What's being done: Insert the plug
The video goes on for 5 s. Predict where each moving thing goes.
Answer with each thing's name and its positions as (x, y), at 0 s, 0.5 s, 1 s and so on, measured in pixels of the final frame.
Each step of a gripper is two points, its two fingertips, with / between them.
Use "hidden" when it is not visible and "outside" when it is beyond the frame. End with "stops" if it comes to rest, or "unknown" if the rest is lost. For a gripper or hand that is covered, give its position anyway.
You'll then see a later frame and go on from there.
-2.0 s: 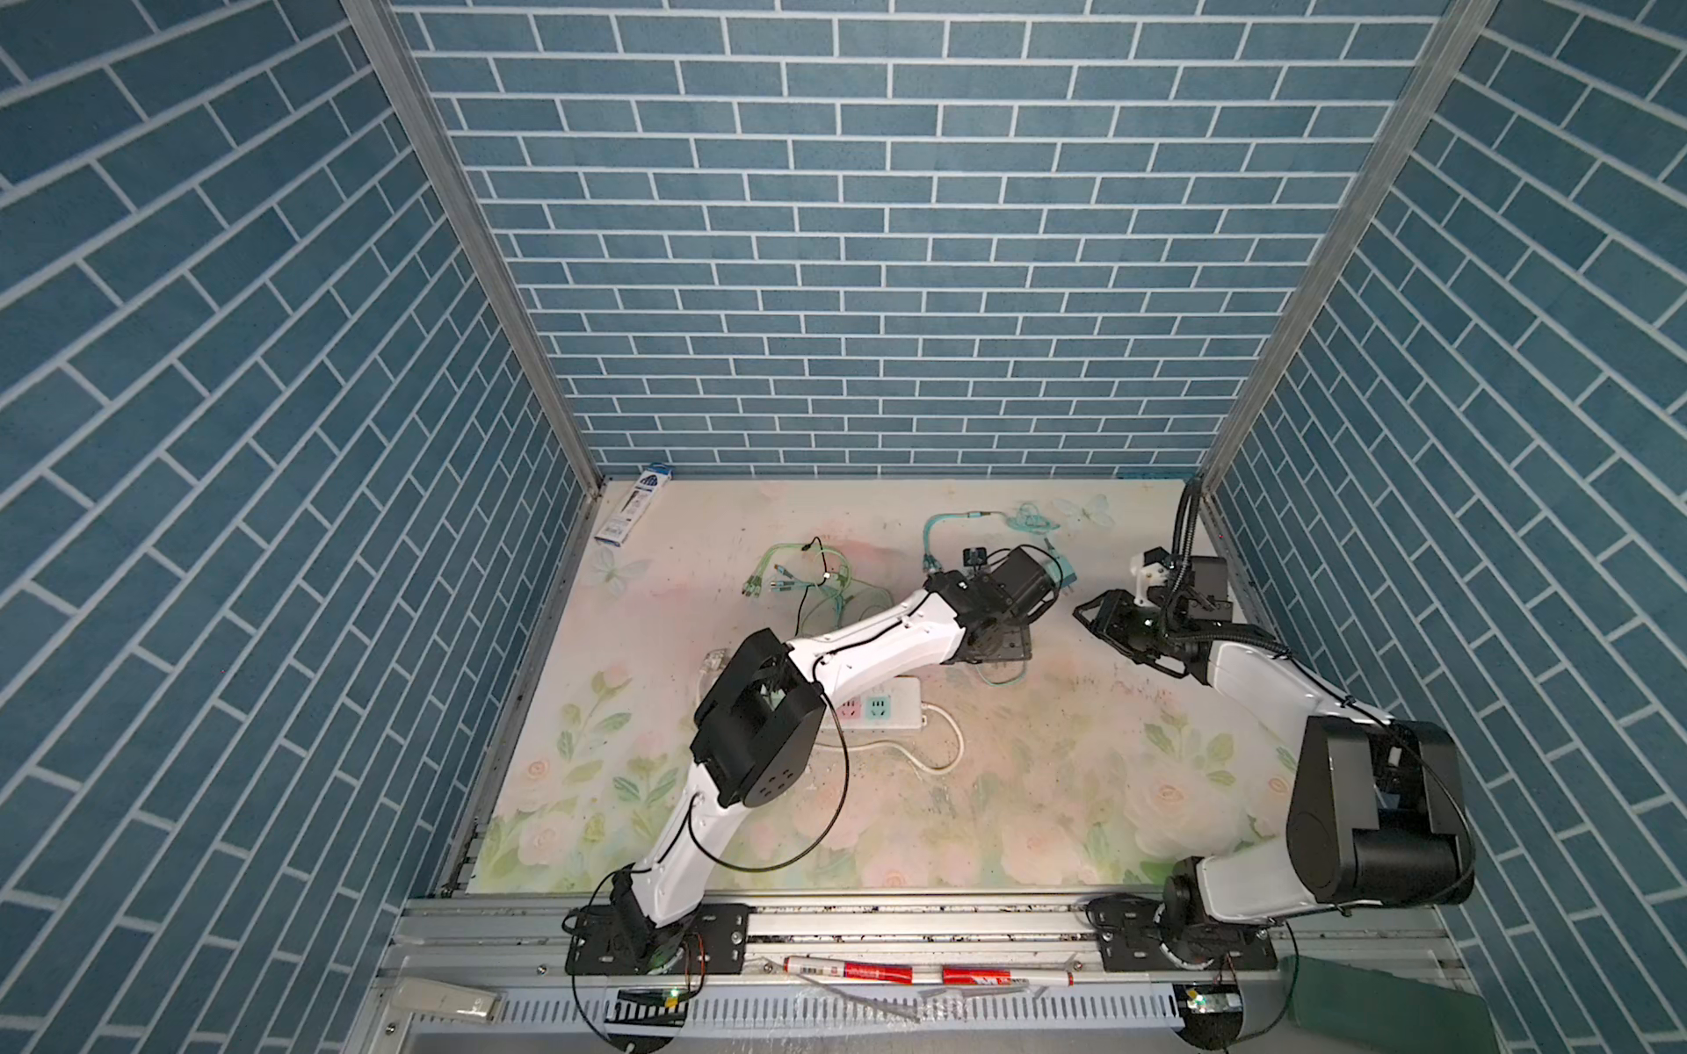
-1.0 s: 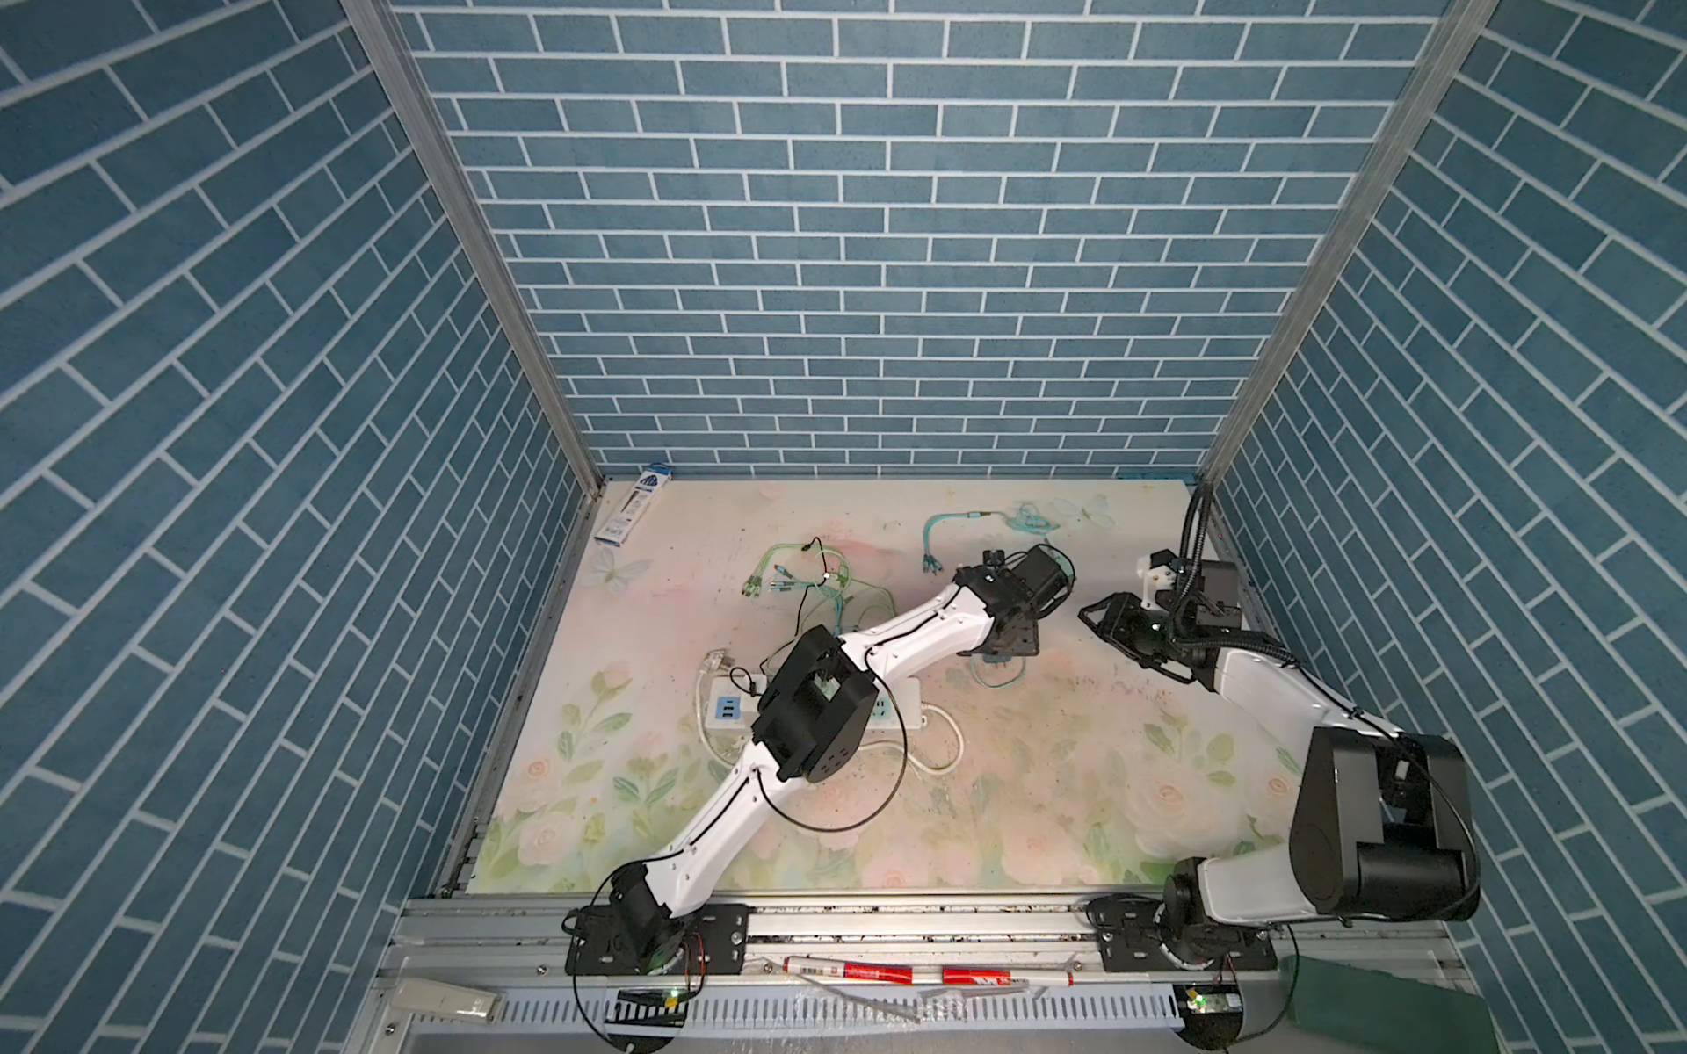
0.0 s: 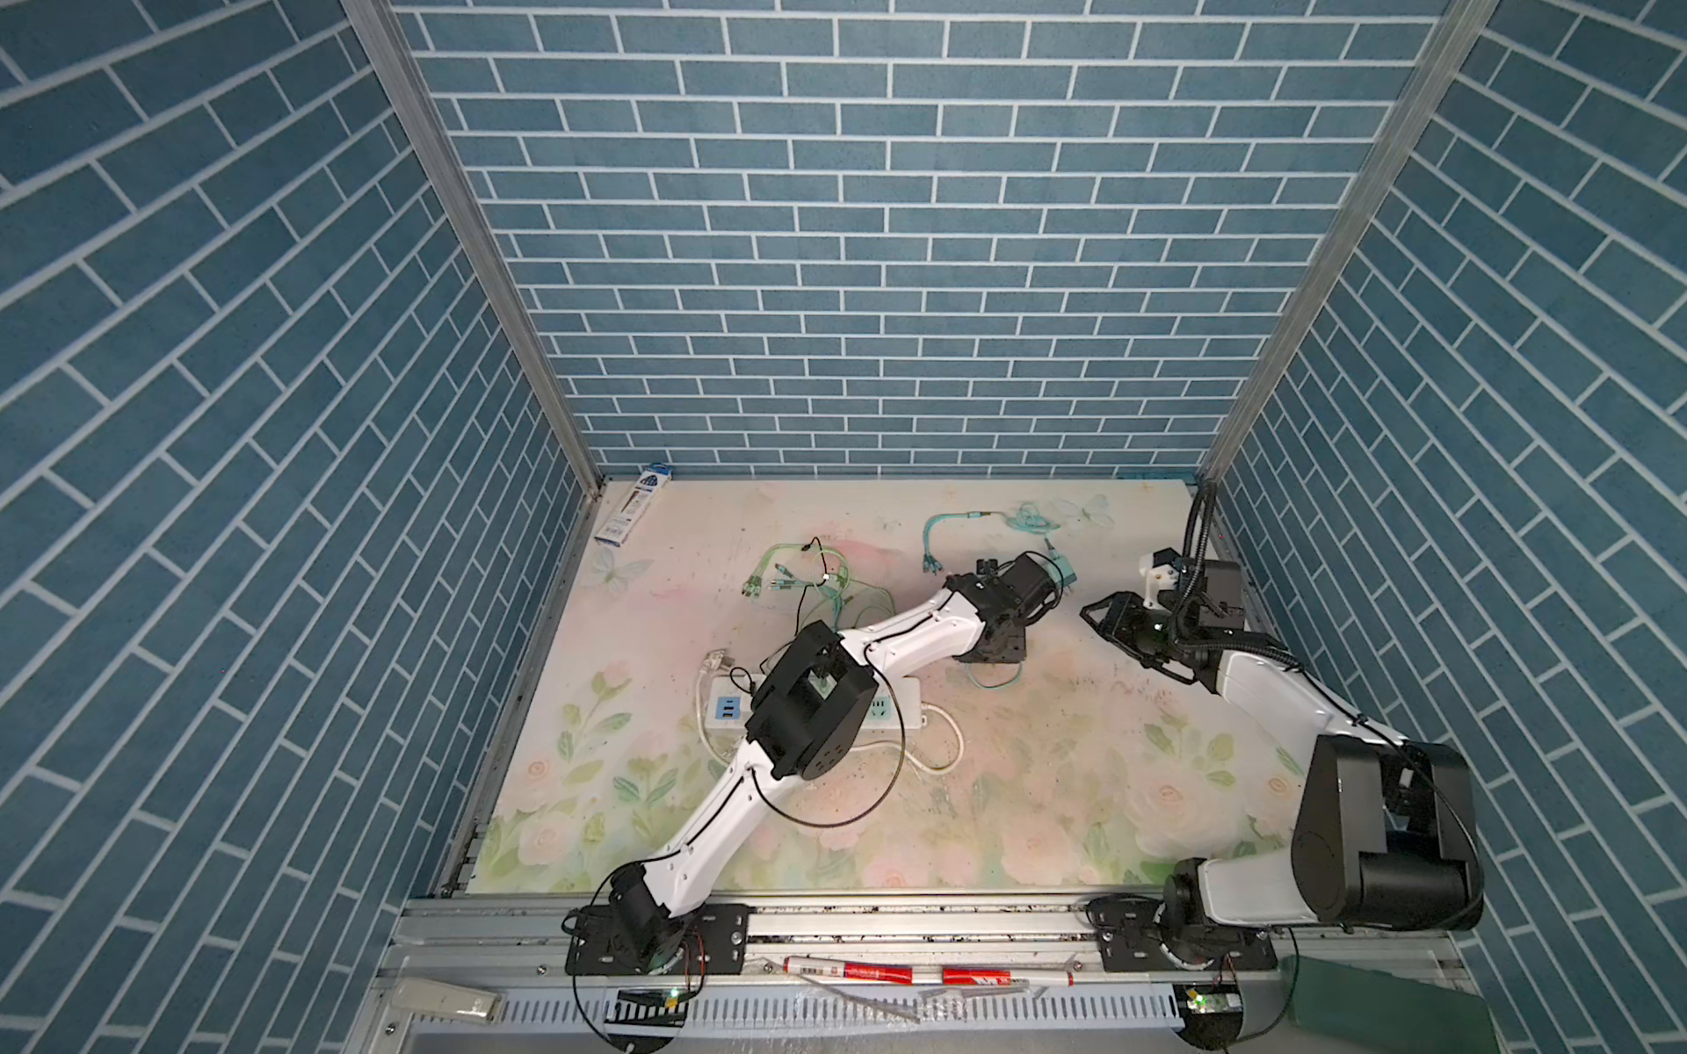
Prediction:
teal plug: hidden hidden hidden (975, 582) (978, 585) (981, 588) (981, 590) (975, 602) (938, 625) (882, 666) (855, 673)
robot's left gripper: (977, 647)/(1004, 647) (959, 640)/(985, 647) (970, 595)/(994, 608) (969, 579)/(991, 597) (973, 584)/(993, 603) (976, 586)/(995, 606) (977, 587)/(996, 607) (947, 569)/(988, 610) (810, 575)/(877, 608) (734, 613)/(810, 629) (698, 639)/(776, 644)
robot's right gripper: (1084, 612)/(1100, 624) (1080, 613)/(1097, 625) (1033, 561)/(1047, 571) (988, 572)/(1006, 577) (982, 583)/(998, 589) (973, 589)/(985, 593) (976, 592)/(984, 594) (983, 586)/(993, 587) (930, 623)/(938, 615) (876, 676)/(881, 662) (849, 682)/(851, 665)

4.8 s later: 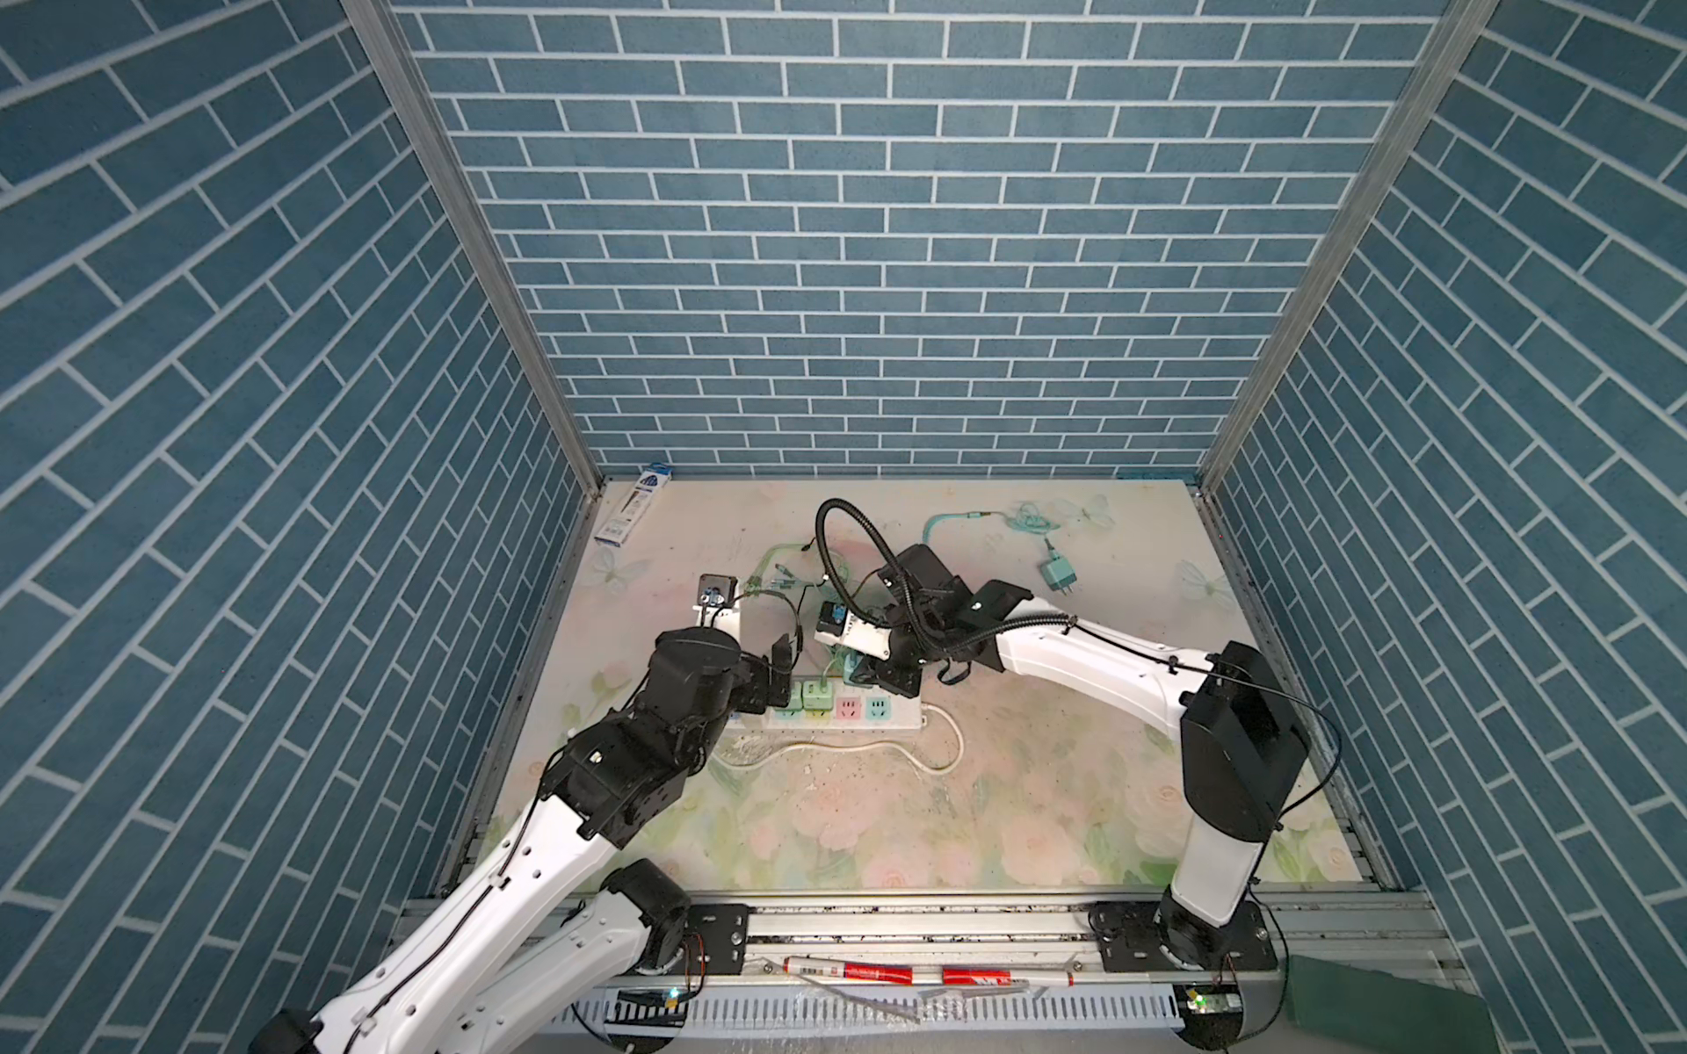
teal plug: (857, 669) (853, 680) (851, 688) (848, 690) (839, 690) stops
robot's left gripper: (709, 630)/(786, 639) (687, 647)/(766, 649) (682, 653)/(761, 653) (681, 654)/(760, 654) (679, 655)/(757, 655) (674, 655)/(754, 653) (675, 659)/(753, 656) (697, 649)/(773, 648) (782, 589)/(850, 591) (897, 572)/(959, 578) (902, 598)/(963, 602)
robot's right gripper: (853, 679)/(856, 662) (849, 687)/(851, 670) (845, 702)/(846, 685) (842, 705)/(843, 688) (834, 708)/(834, 692) (826, 706)/(826, 690) (823, 714)/(827, 686) (859, 681)/(868, 654) (912, 661)/(925, 635) (1046, 578)/(1073, 578) (1072, 530)/(1093, 543)

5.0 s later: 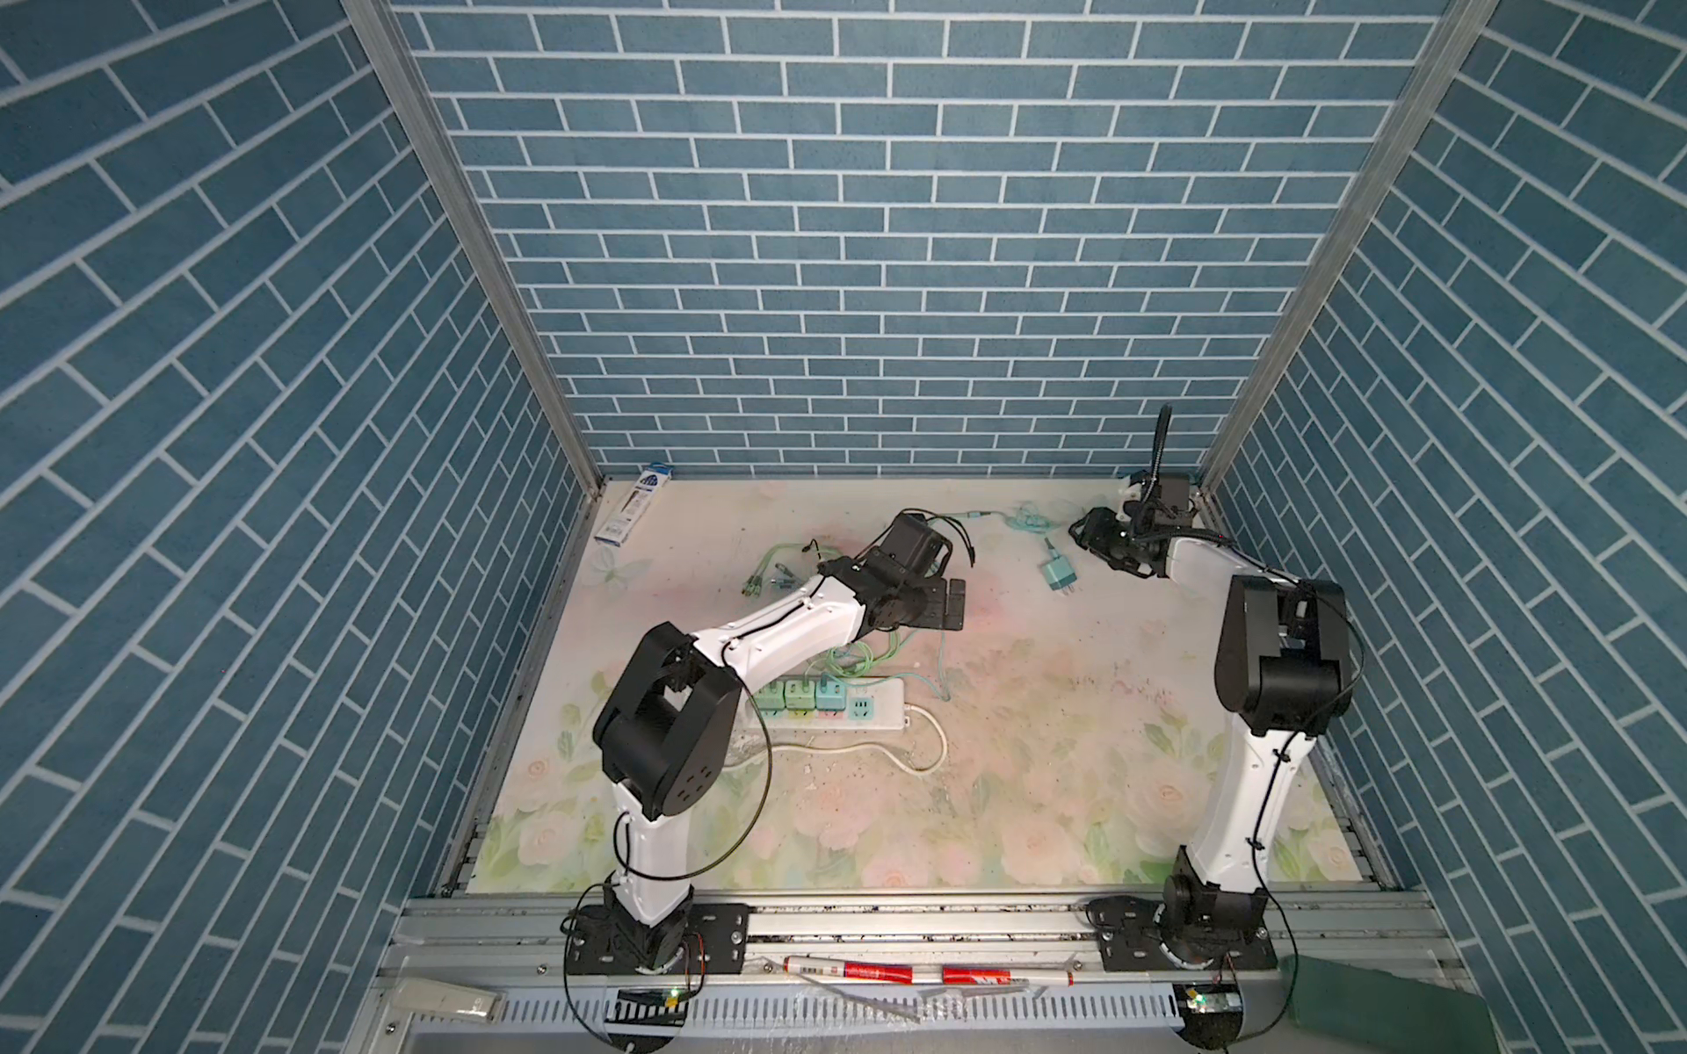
teal plug: (1057, 572) (1056, 576) (1044, 604) (1002, 612) hidden hidden hidden hidden hidden hidden hidden
robot's left gripper: (898, 601)/(960, 606) (873, 619)/(937, 621) (891, 609)/(953, 610) (916, 626)/(976, 629) (946, 604)/(1003, 611) (952, 613)/(1006, 624) (952, 622)/(990, 631) (959, 622)/(986, 629) (961, 622)/(986, 629) (956, 597)/(981, 607) (952, 579)/(978, 589)
robot's right gripper: (1070, 529)/(1090, 542) (1046, 525)/(1061, 541) (1032, 573)/(1045, 592) (988, 600)/(997, 619) (1030, 604)/(1040, 625) (1069, 612)/(1083, 633) (1072, 614)/(1086, 635) (1077, 612)/(1090, 632) (1072, 621)/(1086, 640) (1070, 593)/(1089, 609) (1020, 586)/(1041, 594)

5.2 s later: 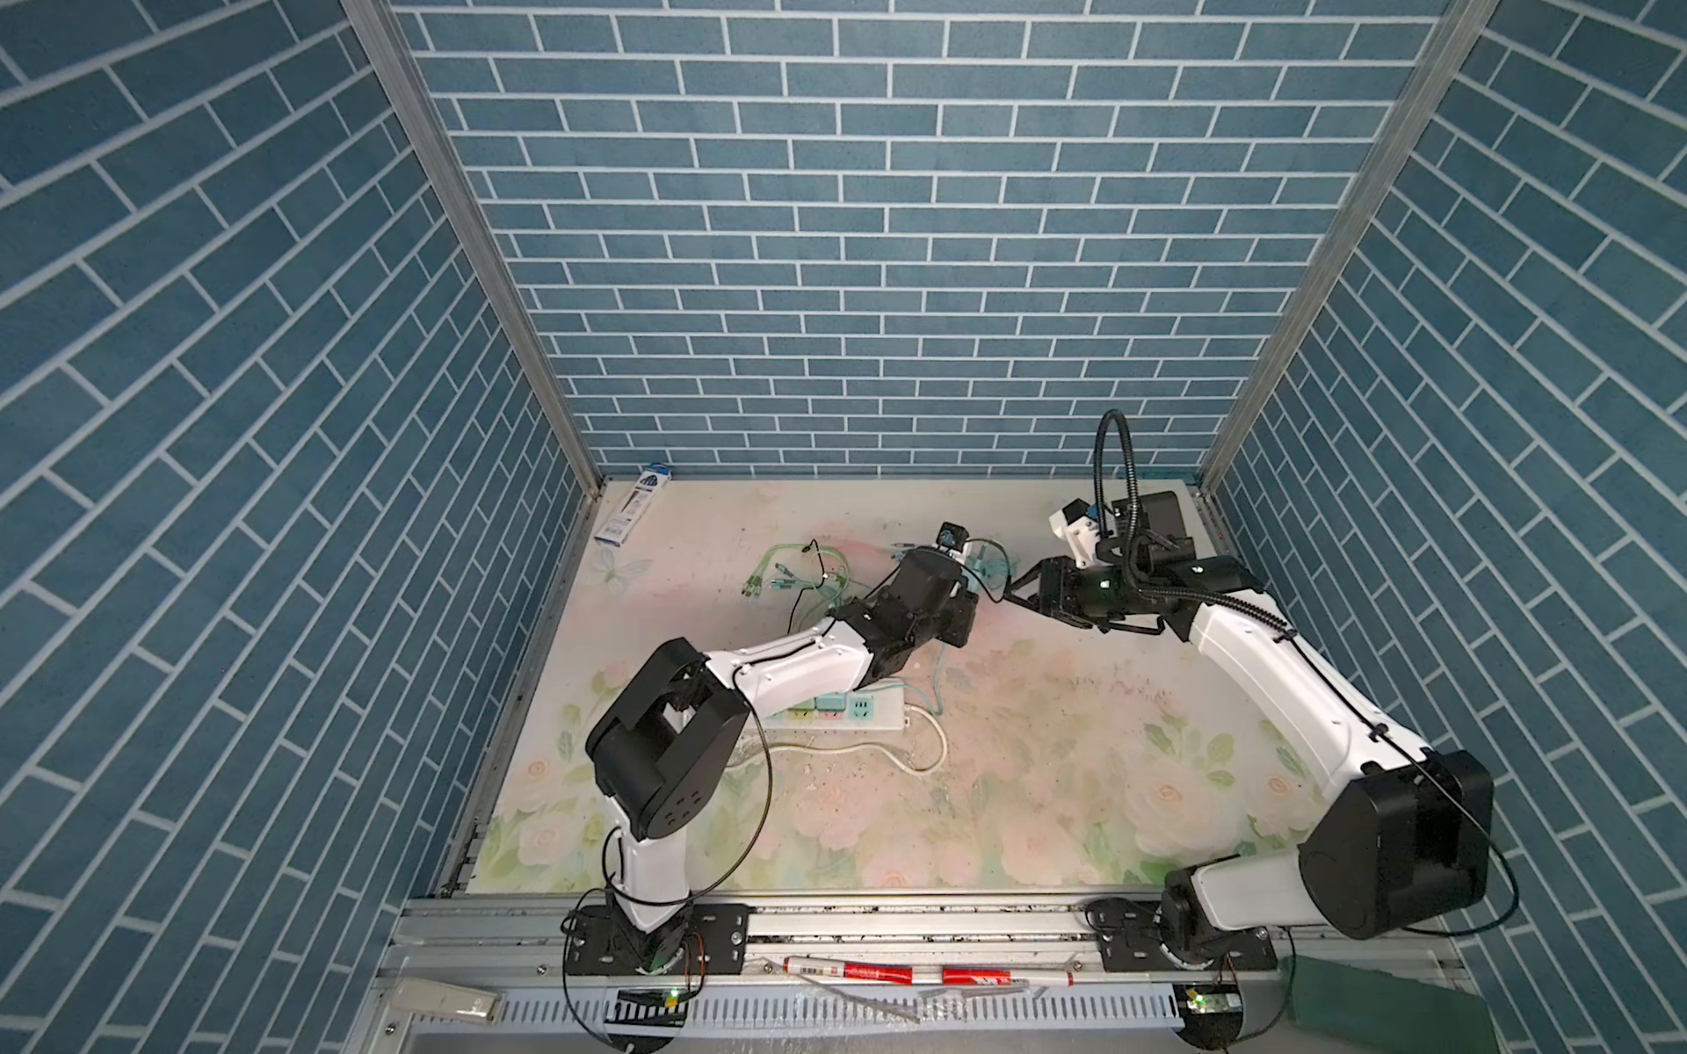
teal plug: hidden (983, 585) (985, 587) (986, 589) (986, 590) (986, 590) (990, 584) (986, 590) (946, 640) (907, 691) (875, 697)
robot's left gripper: (950, 589)/(976, 599) (956, 593)/(982, 605) (963, 597)/(989, 611) (970, 600)/(995, 614) (970, 599)/(995, 614) (970, 601)/(994, 615) (969, 597)/(1000, 615) (958, 574)/(1004, 601) (832, 578)/(892, 595) (780, 607)/(843, 618) (723, 642)/(789, 642)
robot's right gripper: (1005, 594)/(1026, 602) (985, 578)/(1005, 585) (980, 585)/(1000, 591) (973, 587)/(990, 592) (976, 587)/(989, 590) (978, 590)/(986, 590) (981, 584)/(990, 584) (995, 570)/(1005, 568) (965, 610)/(975, 605) (906, 695)/(912, 682) (870, 708)/(875, 693)

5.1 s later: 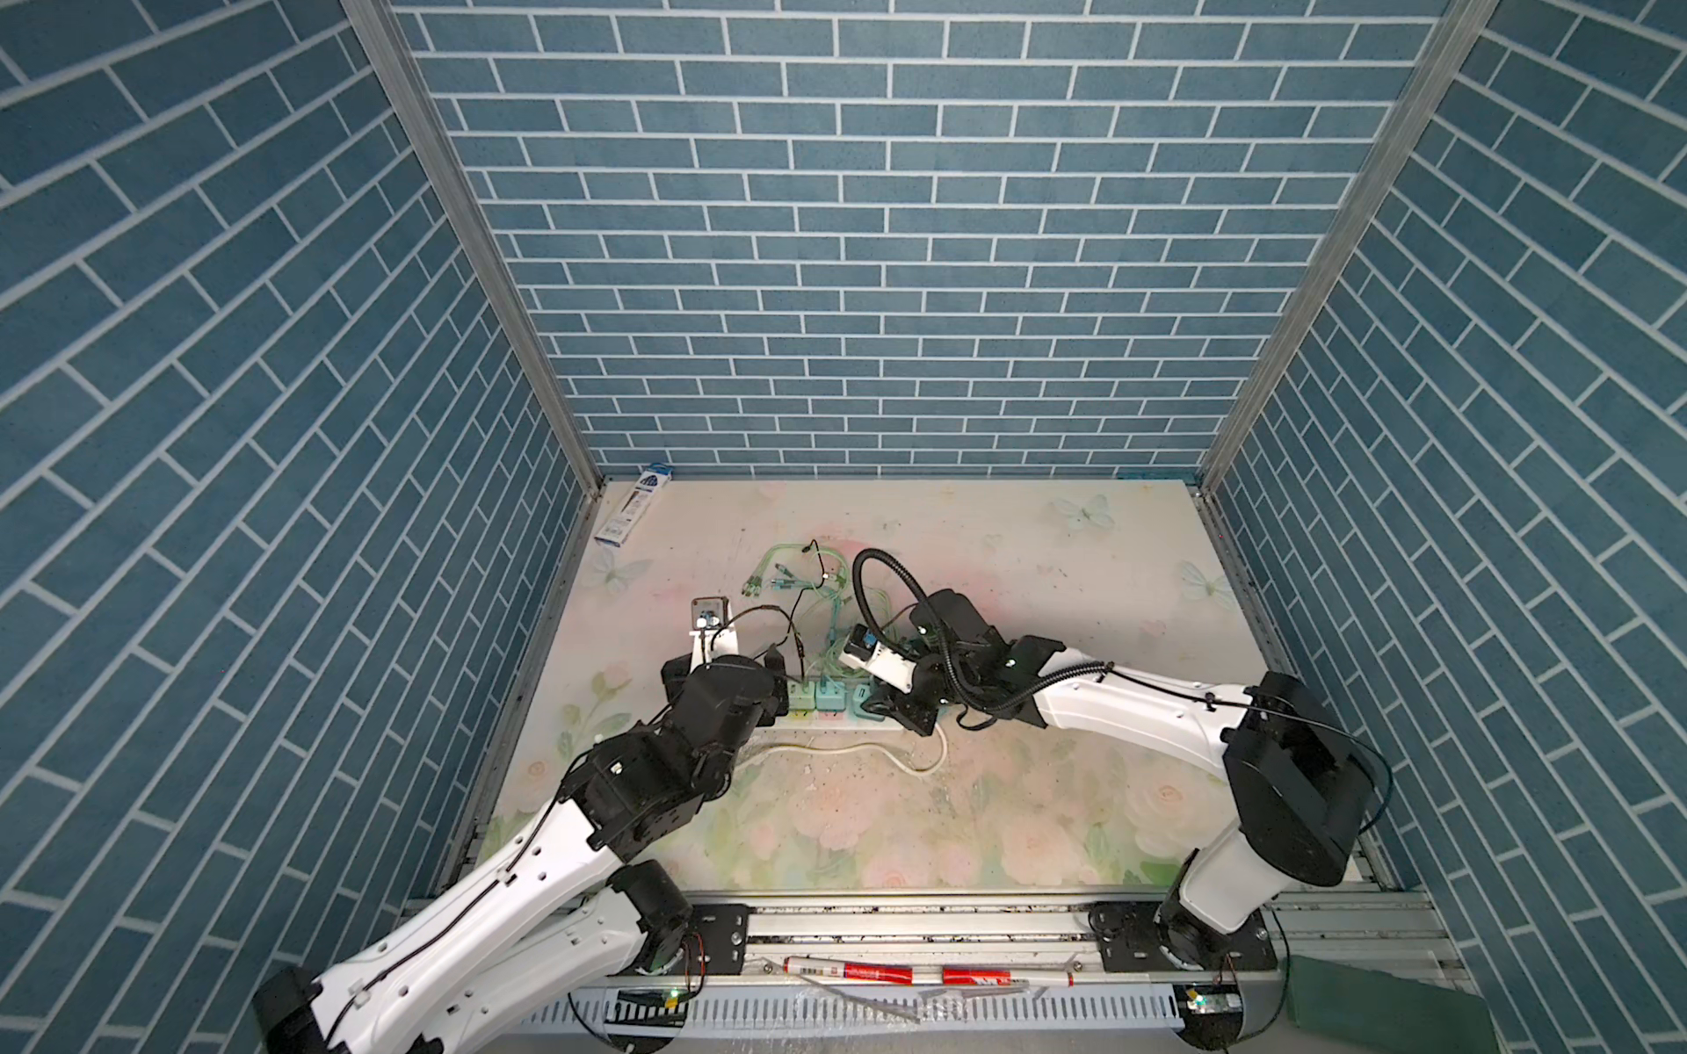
teal plug: (867, 696) (862, 693) (860, 714) (860, 736) (865, 705) (867, 688) (863, 688) (858, 688) (854, 688) (852, 693) (843, 699)
robot's left gripper: (707, 652)/(775, 649) (698, 659)/(765, 654) (702, 666)/(769, 662) (707, 665)/(773, 661) (697, 668)/(764, 663) (695, 671)/(763, 667) (696, 672)/(764, 667) (696, 672)/(763, 667) (694, 674)/(762, 670) (694, 678)/(761, 674) (680, 677)/(756, 670)
robot's right gripper: (865, 706)/(870, 691) (859, 700)/(864, 685) (867, 699)/(871, 682) (857, 748)/(861, 732) (863, 715)/(868, 700) (865, 690)/(870, 676) (858, 694)/(863, 680) (852, 691)/(856, 677) (851, 692)/(855, 678) (849, 702)/(852, 687) (843, 713)/(846, 697)

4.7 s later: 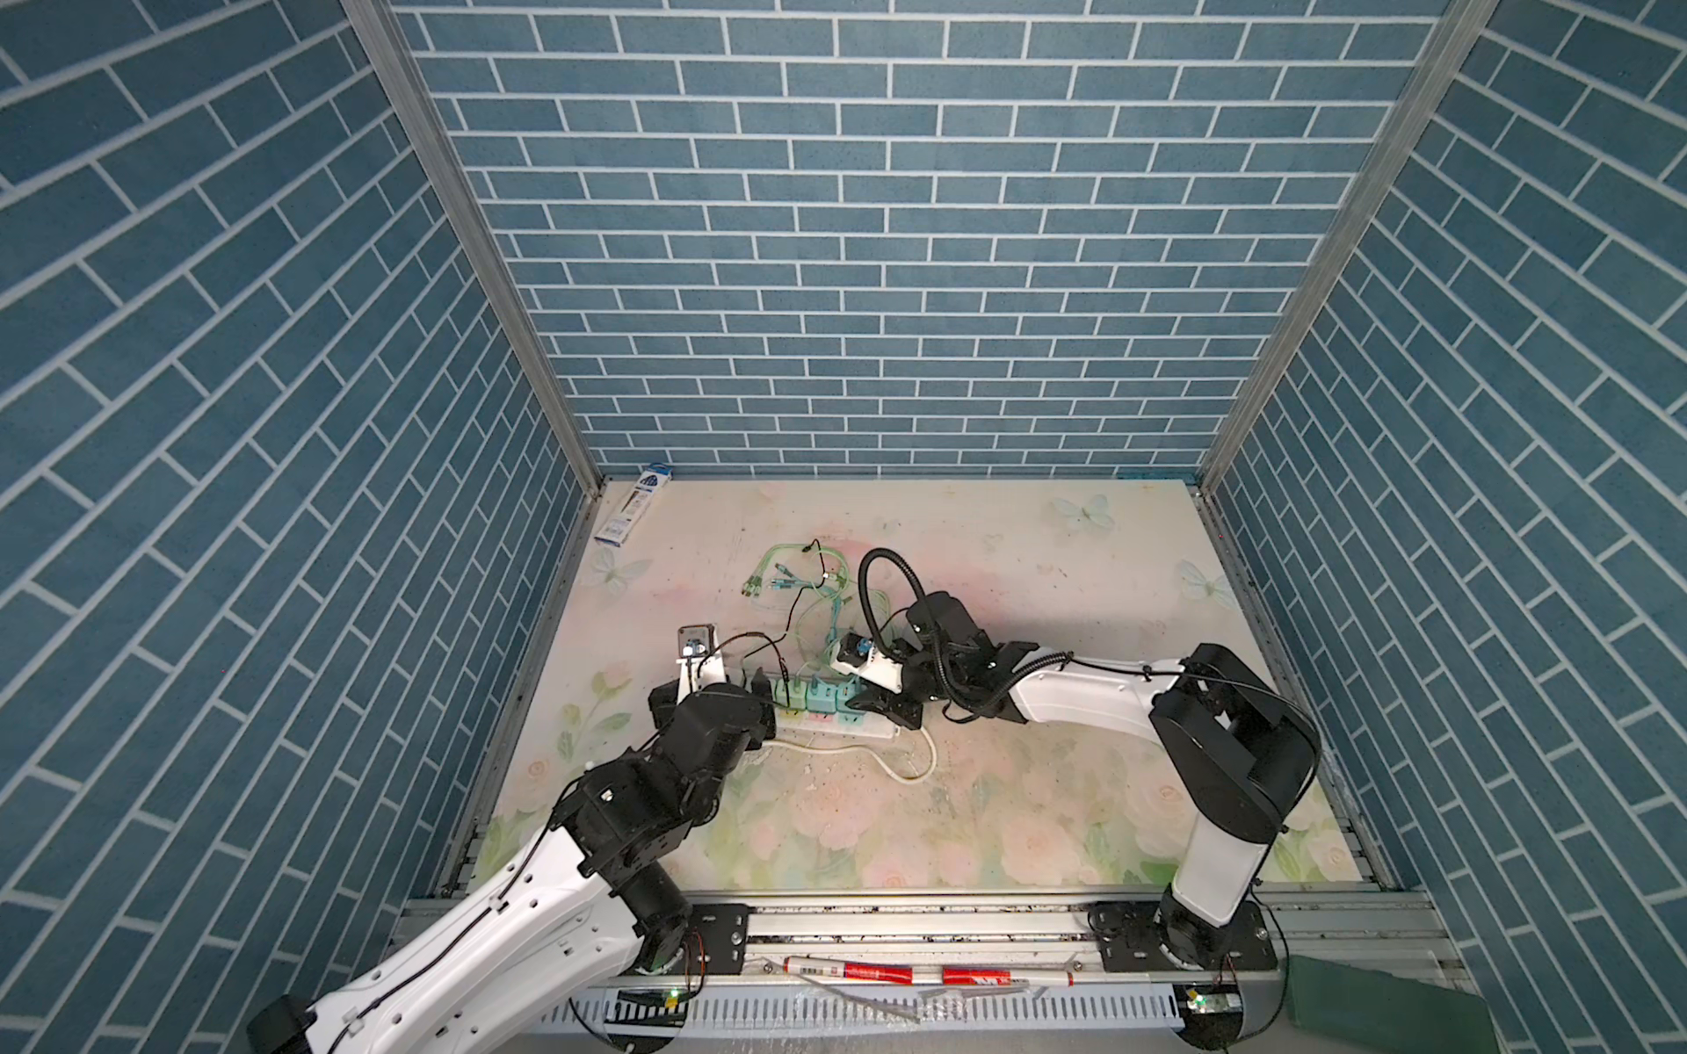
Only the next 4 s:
robot's left gripper: (694, 678)/(761, 674) (667, 677)/(747, 668) (635, 690)/(714, 673) (614, 686)/(690, 662) (602, 672)/(672, 648) (628, 631)/(696, 614) (635, 625)/(704, 612) (652, 626)/(721, 621) (655, 626)/(724, 622)
robot's right gripper: (848, 705)/(851, 689) (837, 713)/(840, 697) (835, 723)/(840, 701) (847, 732)/(856, 702) (920, 751)/(953, 697) (1108, 633)/(1181, 645) (1156, 634)/(1226, 654) (1114, 637)/(1180, 642) (1126, 624)/(1191, 631)

